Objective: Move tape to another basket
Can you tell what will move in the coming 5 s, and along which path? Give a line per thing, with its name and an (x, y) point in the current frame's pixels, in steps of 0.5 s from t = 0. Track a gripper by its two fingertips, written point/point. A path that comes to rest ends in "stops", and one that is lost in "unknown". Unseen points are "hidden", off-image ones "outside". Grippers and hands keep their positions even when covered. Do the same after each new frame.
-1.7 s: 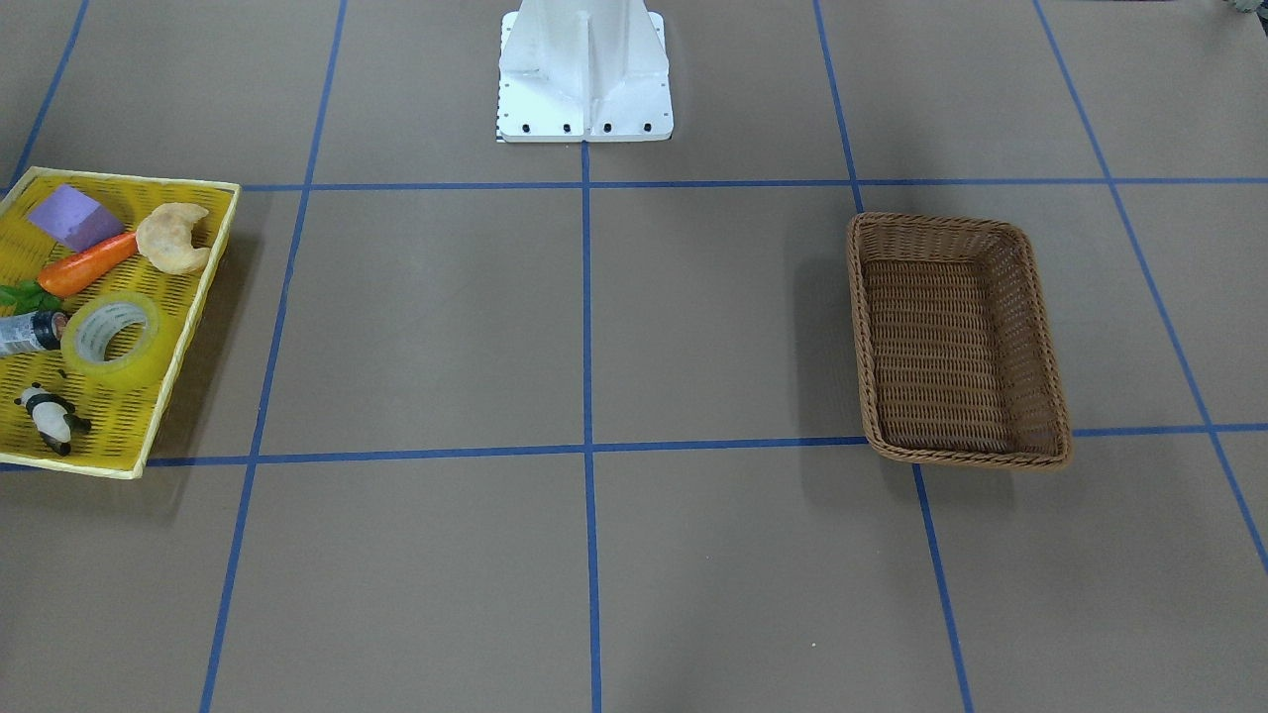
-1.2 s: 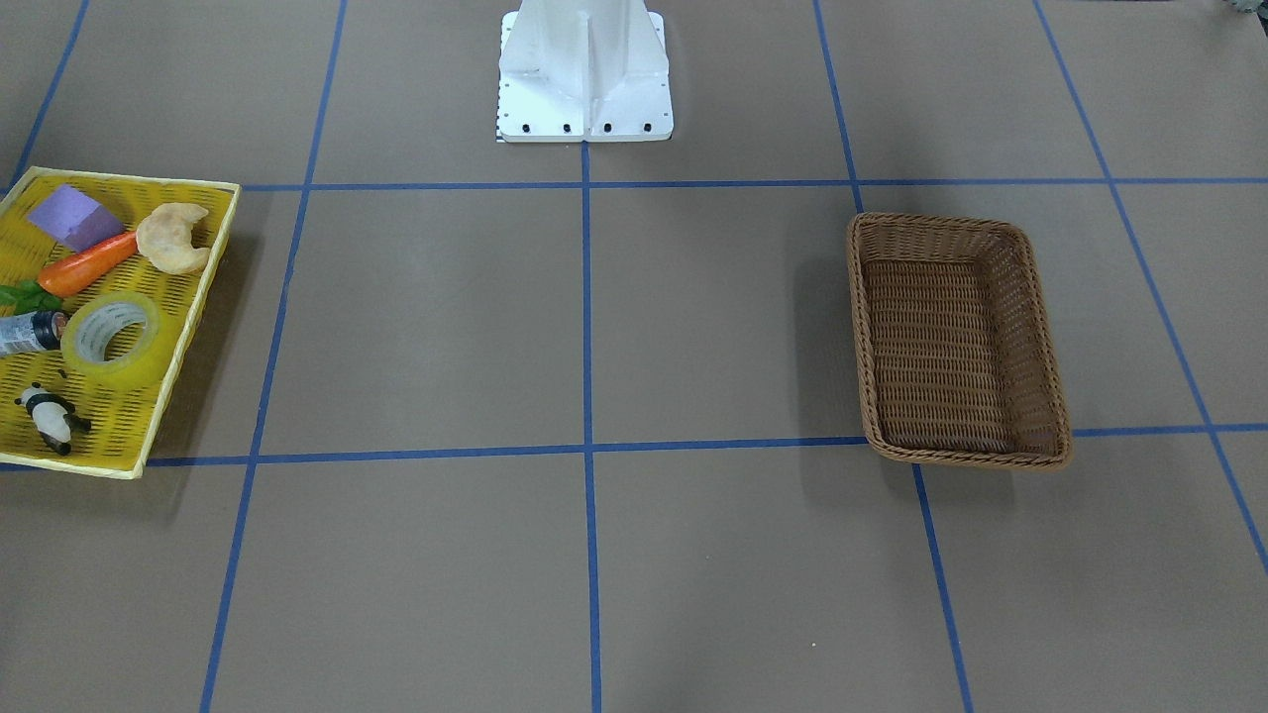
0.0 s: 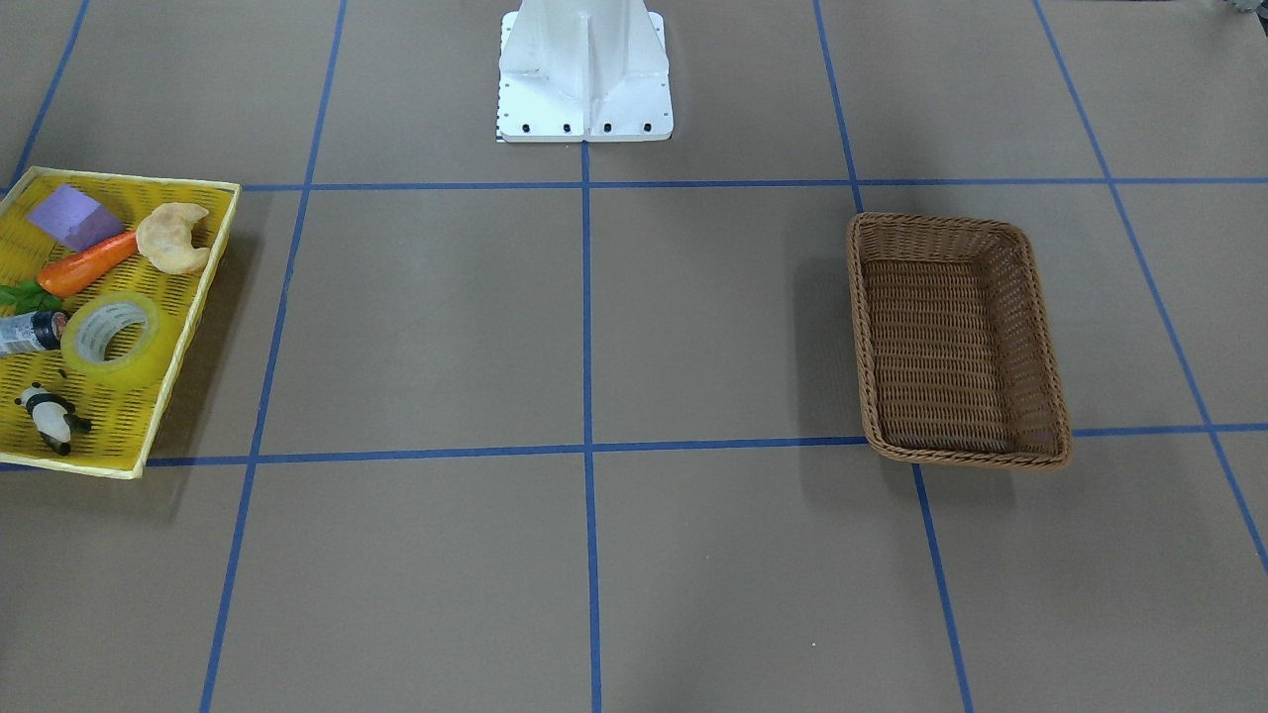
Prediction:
robot's right gripper: outside outside outside (93, 320)/(21, 369) (136, 322)/(74, 375) (131, 331)/(73, 386) (125, 336)/(67, 391) (122, 337)/(65, 390) (106, 356)/(89, 373) (88, 359)/(75, 372) (67, 345)/(54, 359)

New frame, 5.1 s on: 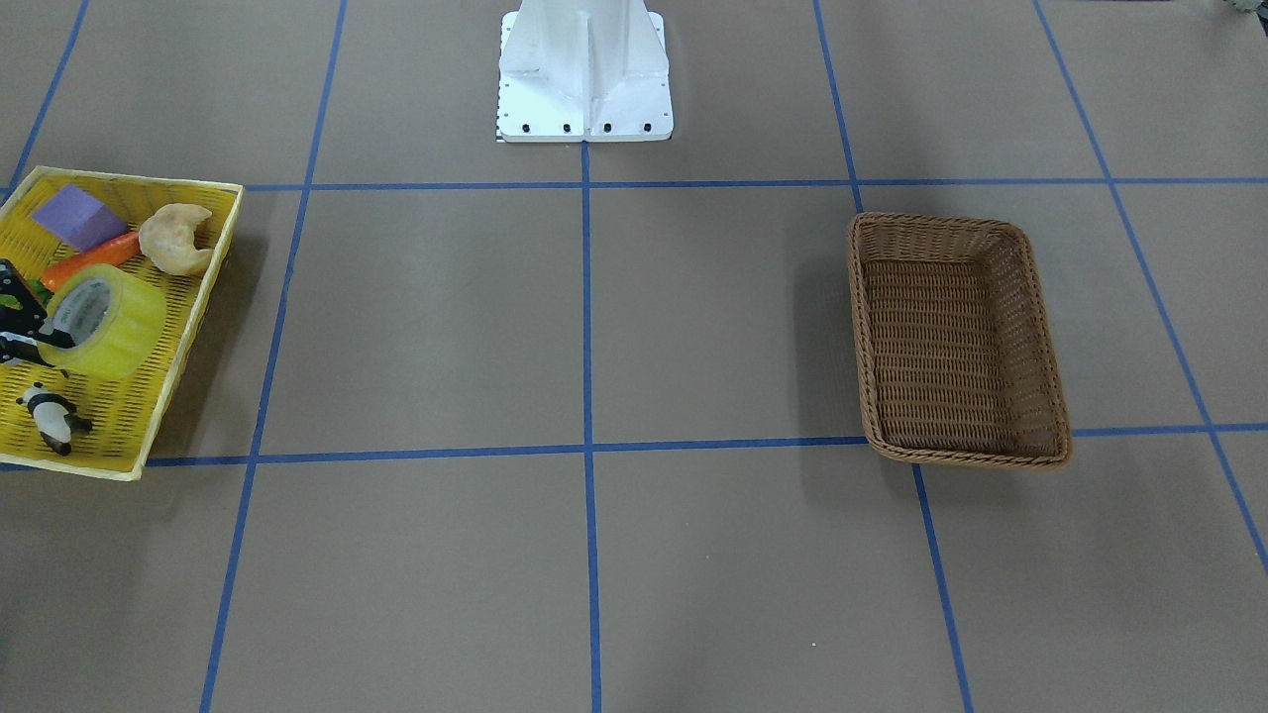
yellow tape roll: (103, 321) (176, 312) (249, 304) (344, 267) (449, 217) (526, 173) (554, 138) (580, 103) (579, 73) (577, 56) (576, 46)
robot's left gripper: outside outside outside (1245, 359)/(1220, 350) (1137, 370)/(1131, 363) (964, 321)/(971, 319) (797, 239)/(785, 232) (738, 189)/(725, 184) (720, 132)/(715, 116) (678, 86)/(685, 63) (659, 69)/(671, 44)
robot's right gripper: (73, 344)/(60, 358) (147, 342)/(133, 354) (215, 326)/(200, 336) (299, 287)/(285, 298) (443, 241)/(432, 253) (497, 191)/(487, 203) (527, 168)/(518, 181) (553, 129)/(544, 144) (554, 97)/(547, 113) (550, 80)/(544, 97) (550, 73)/(545, 91)

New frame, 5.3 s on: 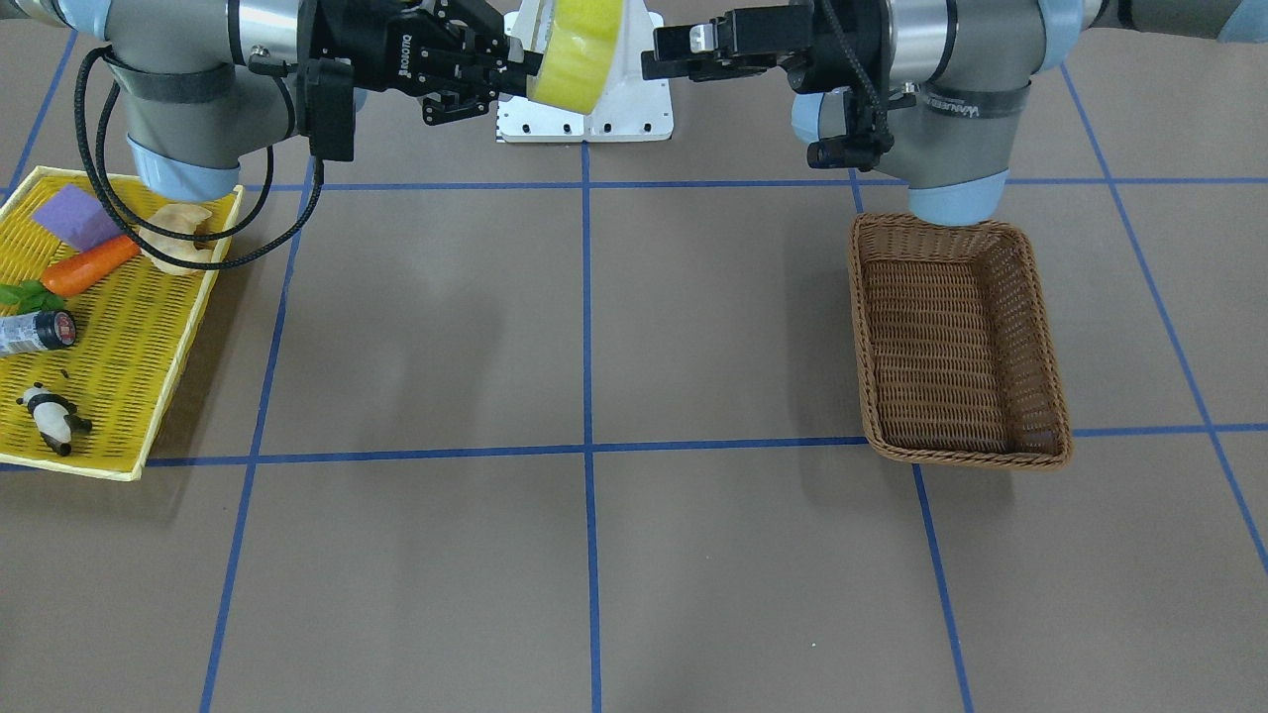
yellow tape roll: (575, 40) (575, 40) (575, 40) (574, 40) (573, 40) (573, 40) (573, 40) (573, 40) (576, 43) (621, 89) (692, 162)
robot's left gripper: (644, 62)/(659, 37) (620, 51)/(637, 27) (601, 41)/(615, 19) (589, 37)/(598, 20) (586, 35)/(592, 22) (589, 38)/(593, 30) (588, 36)/(591, 30) (585, 34)/(588, 28) (586, 34)/(589, 29) (605, 44)/(609, 38) (683, 106)/(688, 94)
robot's right gripper: (551, 69)/(546, 87) (550, 68)/(545, 86) (550, 68)/(545, 87) (550, 68)/(545, 87) (548, 70)/(543, 88) (548, 71)/(543, 90) (548, 72)/(543, 91) (548, 58)/(535, 107) (538, 41)/(518, 119) (489, 61)/(469, 135) (366, 142)/(342, 212)

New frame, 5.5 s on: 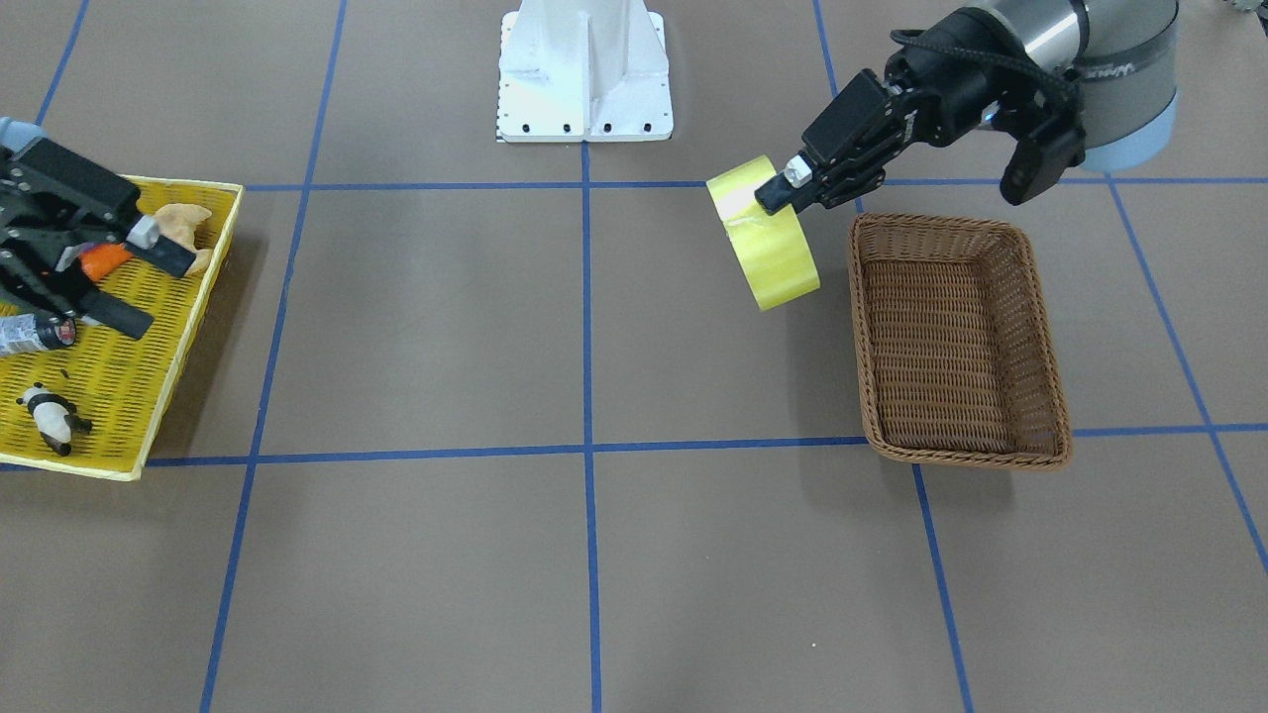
yellow tape roll: (763, 234) (900, 249) (1037, 265) (1041, 285) (1004, 312) (971, 341) (956, 343) (945, 339) stops
robot's left gripper: (771, 204)/(768, 192) (891, 235)/(877, 231) (1020, 247)/(1000, 249) (1001, 271)/(982, 276) (943, 302)/(926, 307) (930, 339)/(913, 343) (930, 337)/(914, 341) (950, 309)/(890, 323) (1053, 273)/(972, 285) outside/(1194, 252) outside
robot's right gripper: (190, 272)/(153, 329) outside outside outside outside outside outside outside outside outside outside

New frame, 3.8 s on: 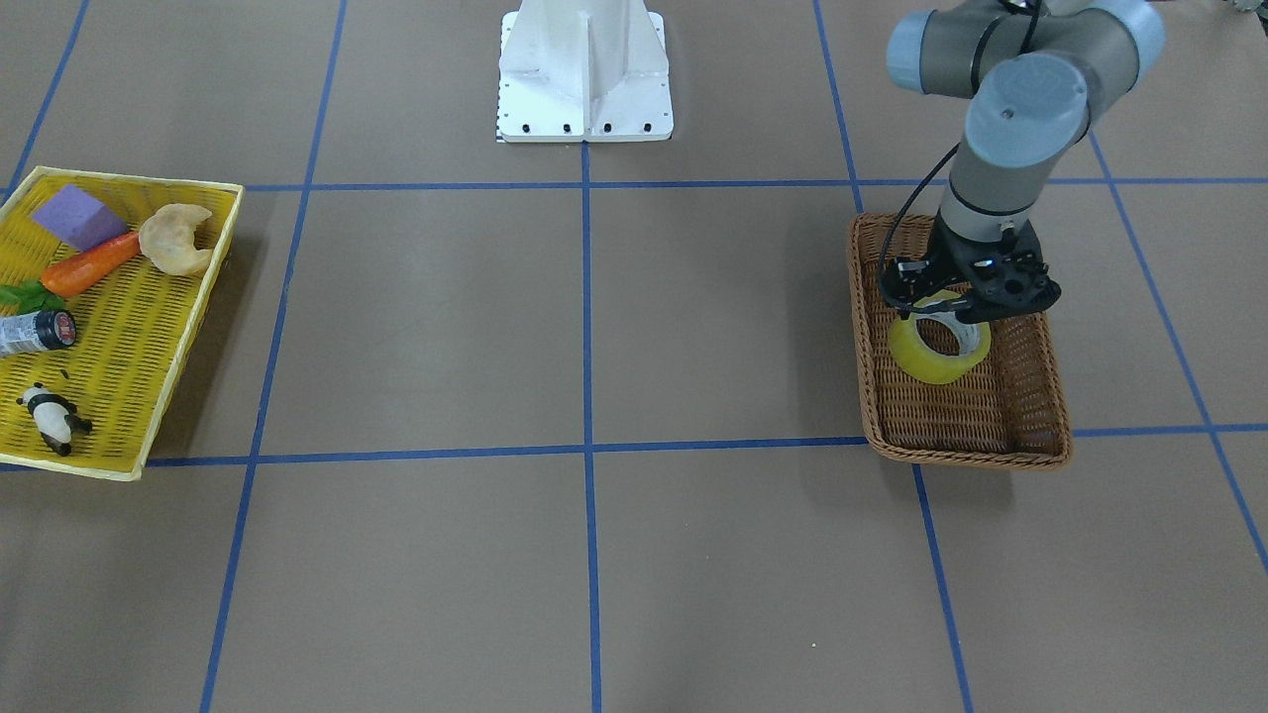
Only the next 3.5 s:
robot's left gripper: (975, 289)/(903, 303) (1182, 256)/(1092, 267) outside outside outside outside outside outside

